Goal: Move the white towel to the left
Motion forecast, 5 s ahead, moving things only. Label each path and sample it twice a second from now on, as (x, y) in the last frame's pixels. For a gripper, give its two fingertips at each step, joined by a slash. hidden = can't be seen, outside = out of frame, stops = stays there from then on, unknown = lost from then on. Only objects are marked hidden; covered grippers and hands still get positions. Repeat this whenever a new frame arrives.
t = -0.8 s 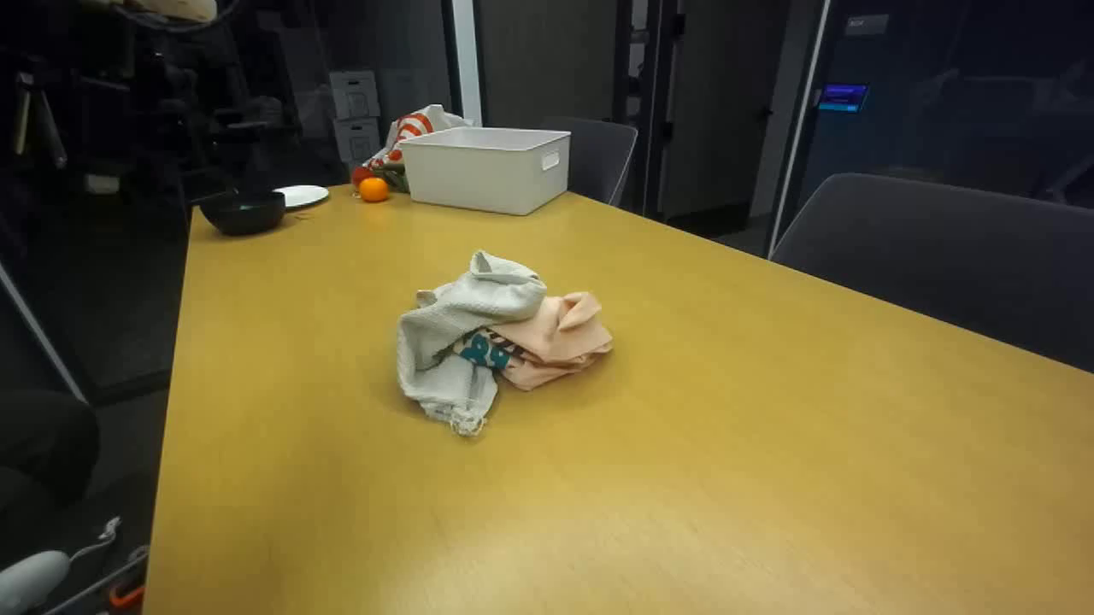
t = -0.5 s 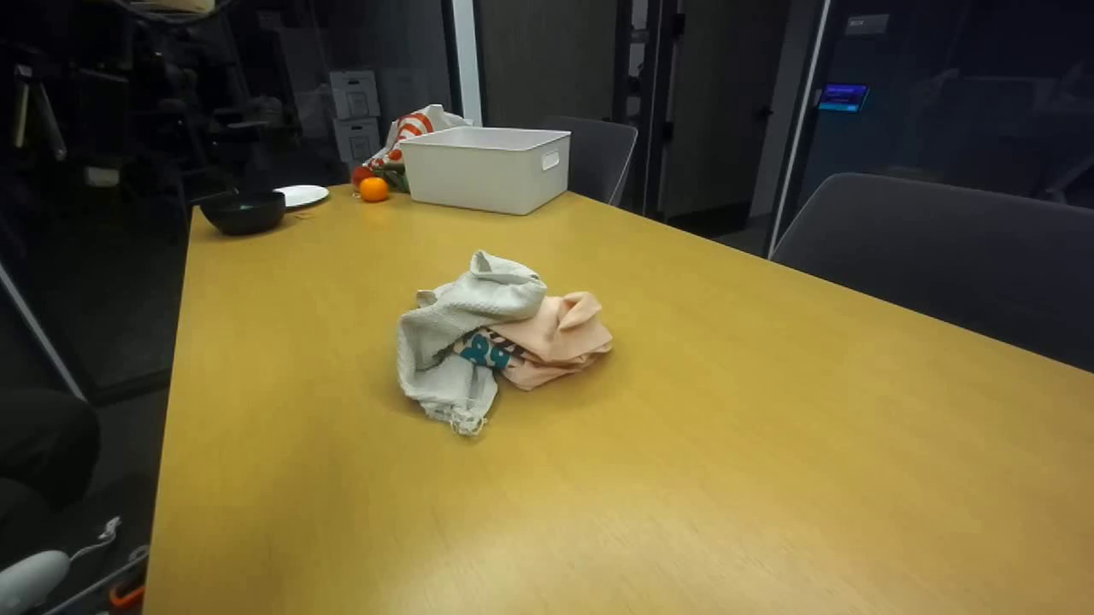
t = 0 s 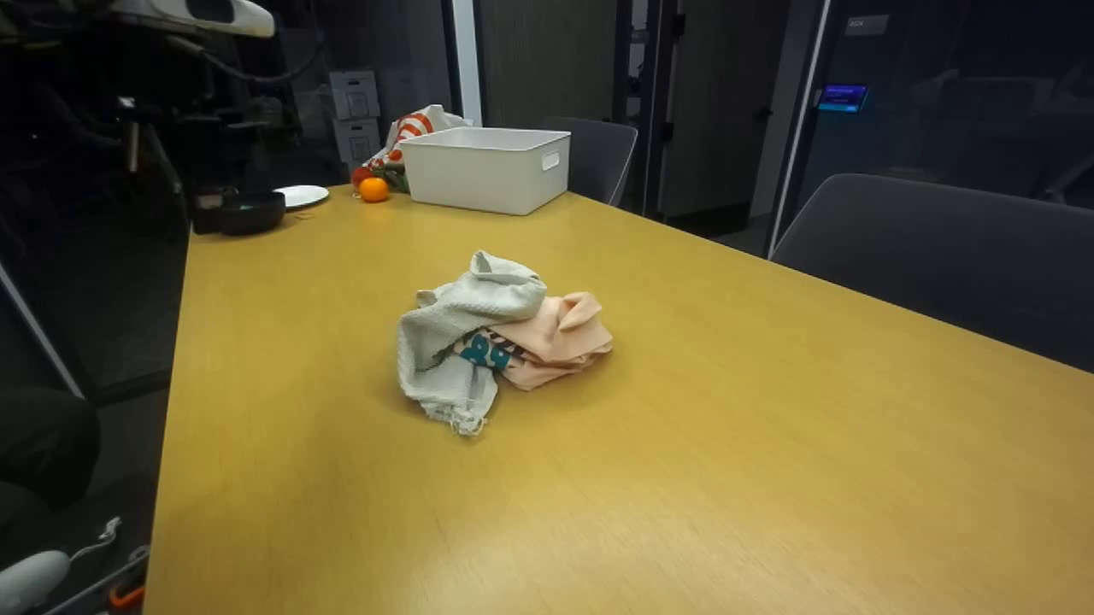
white towel: (458, 335) (458, 335) (460, 337) (462, 335) (466, 297) (474, 229) (479, 214) (484, 278) (489, 309) stops
peach printed shirt: (540, 338) (540, 338) (541, 338) (543, 336) (542, 306) (539, 251) (546, 255) (553, 330) (550, 355) stops
gripper: (208, 229)/(167, 210) (397, 277)/(354, 261) (488, 312)/(449, 302) (483, 311)/(469, 306) (492, 279)/(486, 278) (499, 163)/(494, 164) (524, 140)/(521, 142) (489, 233)/(486, 232) (491, 326)/(487, 320) (491, 253)/(475, 238) (492, 272)/(465, 263)

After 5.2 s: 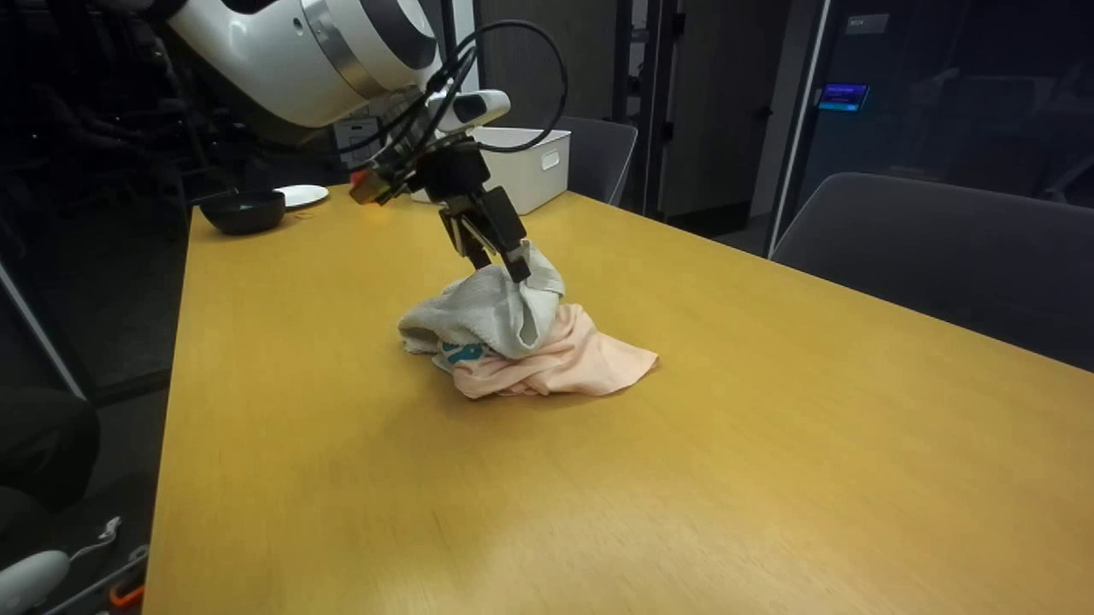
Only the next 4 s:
white towel: (487, 309) (502, 314) (520, 309) (527, 244) (486, 197) (447, 196) (428, 215) (417, 237) (405, 260)
gripper: (523, 278)/(491, 279) (551, 292)/(528, 295) (554, 284)/(550, 285) (558, 209)/(555, 210) (494, 116)/(491, 117) (449, 101)/(446, 102) (408, 198)/(404, 198) (395, 216)/(377, 211) (411, 157)/(375, 152)

